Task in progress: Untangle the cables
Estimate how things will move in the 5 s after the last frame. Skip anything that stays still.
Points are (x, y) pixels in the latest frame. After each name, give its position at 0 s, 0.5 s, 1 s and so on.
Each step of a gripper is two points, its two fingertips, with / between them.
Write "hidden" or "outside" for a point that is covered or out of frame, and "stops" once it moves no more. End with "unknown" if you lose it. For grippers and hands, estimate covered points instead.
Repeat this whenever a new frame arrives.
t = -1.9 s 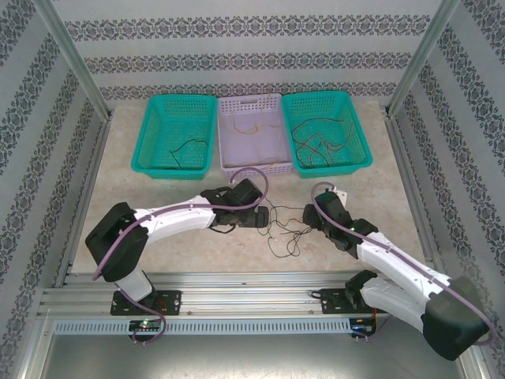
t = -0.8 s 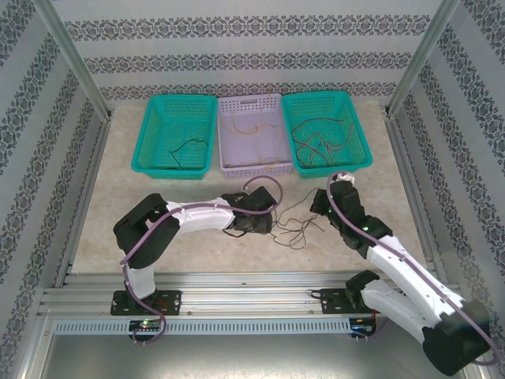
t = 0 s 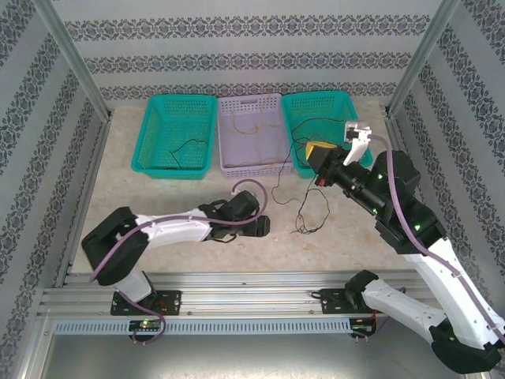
thin black cable: (310, 209) (294, 210) (290, 208) (287, 208) (282, 207) (254, 199) (230, 202) (223, 215) (221, 217) (219, 210) (218, 206)
thin black cable: (294, 182) (285, 178) (279, 177) (279, 175) (288, 176) (321, 180) (315, 191) (288, 212) (279, 219) (282, 216) (284, 215)
robot's left gripper: (244, 224)/(265, 225) (264, 220)/(282, 228) (271, 222)/(287, 233) (272, 219)/(286, 227) (269, 219)/(269, 219) (222, 209)/(222, 209) (185, 190)/(185, 190) (205, 197)/(205, 197) (208, 186)/(208, 186) stops
robot's right gripper: (309, 145)/(309, 145) (297, 140)/(297, 140) (287, 143)/(287, 143) (283, 144)/(283, 144) (305, 138)/(305, 138) (362, 144)/(362, 144) (368, 159)/(368, 159) (312, 165)/(322, 166) (244, 219)/(253, 215) (230, 219)/(239, 218) (226, 225)/(236, 225)

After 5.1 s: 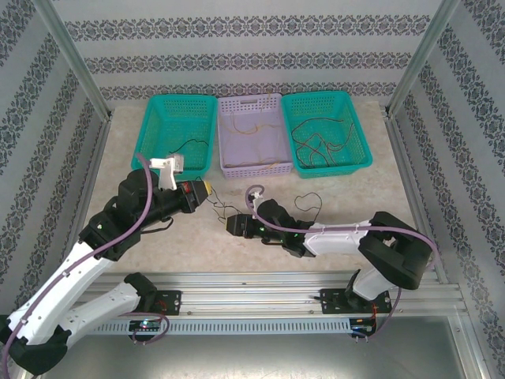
thin black cable: (218, 205) (217, 205) (217, 205) (217, 205) (216, 204) (223, 201) (220, 205) (203, 213) (207, 216) (208, 211) (207, 210)
thin black cable: (284, 215) (284, 215) (284, 215) (284, 215) (284, 215) (288, 214) (293, 217) (268, 223) (260, 224) stops
robot's left gripper: (209, 185)/(209, 185) (209, 189)/(209, 189) (209, 188)/(209, 188) (209, 187)/(209, 187) (210, 189)/(210, 189) (206, 189)/(206, 189) (189, 185)/(189, 185) (190, 186)/(190, 186) (212, 188)/(212, 188) (217, 182)/(217, 182) (219, 181)/(219, 181)
robot's right gripper: (226, 223)/(236, 223) (230, 217)/(238, 219) (228, 216)/(235, 217) (227, 219)/(235, 221) (230, 211)/(235, 213) (256, 212)/(256, 212) (321, 196)/(321, 196) (302, 209)/(306, 210) (239, 222)/(248, 219) (201, 236)/(209, 230) (195, 234)/(204, 230)

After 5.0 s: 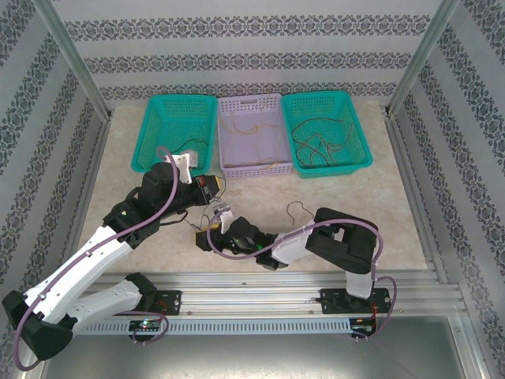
thin black cable: (207, 210) (214, 209) (221, 207) (232, 189) (185, 193) (162, 182) (187, 141) (193, 125) (193, 130) (193, 135) (190, 140)
thin black cable: (260, 224) (265, 225) (270, 225) (294, 215) (312, 211) (315, 209) (311, 205) (309, 206) (305, 207) (301, 208) (289, 198)
robot's left gripper: (219, 181)/(219, 181) (220, 182)/(220, 182) (213, 182)/(213, 182) (178, 172)/(178, 172) (146, 157)/(146, 157) (142, 130)/(142, 130) (140, 49)/(140, 49) (155, 24)/(155, 24) (143, 28)/(143, 28) (168, 65)/(168, 65) (175, 116)/(183, 117)
robot's right gripper: (195, 234)/(204, 230) (191, 227)/(200, 224) (222, 223)/(222, 223) (280, 206)/(280, 206) (342, 198)/(342, 198) (341, 191)/(341, 191) (330, 189)/(330, 189) (327, 189)/(327, 189) (317, 192)/(317, 192) (309, 195)/(309, 195) (305, 194)/(305, 194)

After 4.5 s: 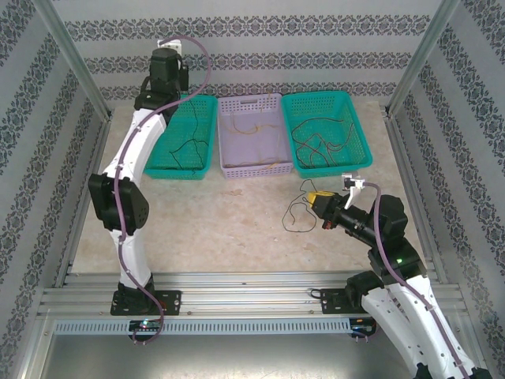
thin black cable: (193, 135) (190, 140) (188, 146) (186, 150) stops
thin black cable: (301, 208) (289, 198) (277, 187) (267, 179) (264, 180) (262, 180) (256, 179) (241, 174) (224, 162) (207, 139) (190, 116)
robot's left gripper: (168, 65)/(168, 65) (175, 117)/(183, 117) (164, 116)/(192, 112) (211, 150)/(229, 152) (249, 179)/(259, 189) (254, 188)/(257, 191) (254, 183)/(254, 183) (241, 163)/(241, 163) (209, 123)/(209, 123) (184, 77)/(184, 77) (161, 55)/(161, 55)
robot's right gripper: (309, 195)/(309, 195) (304, 194)/(304, 194) (282, 164)/(282, 164) (260, 142)/(260, 142) (250, 148)/(250, 148) (250, 148)/(250, 148) (262, 153)/(264, 152) (295, 163)/(310, 161) (310, 178)/(332, 179) (310, 188)/(332, 190) (307, 195)/(328, 196)

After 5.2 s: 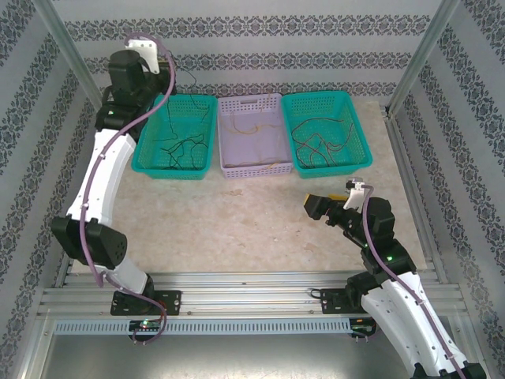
thin black cable: (183, 107) (183, 128) (184, 150) stops
robot's left gripper: (167, 64)/(167, 64) (176, 106)/(176, 106) (177, 123)/(186, 121) (159, 107)/(186, 101) (142, 138)/(169, 126) (145, 174)/(172, 164) (147, 181)/(175, 175) (144, 183)/(172, 179) (138, 189)/(167, 185) (140, 185)/(168, 182) (144, 183)/(171, 180)
robot's right gripper: (307, 195)/(327, 196) (306, 198)/(326, 199) (307, 201)/(327, 202) (311, 197)/(332, 201) (321, 183)/(348, 189) (339, 171)/(370, 174) (338, 175)/(366, 179) (333, 181)/(360, 184) (334, 174)/(362, 177) stops

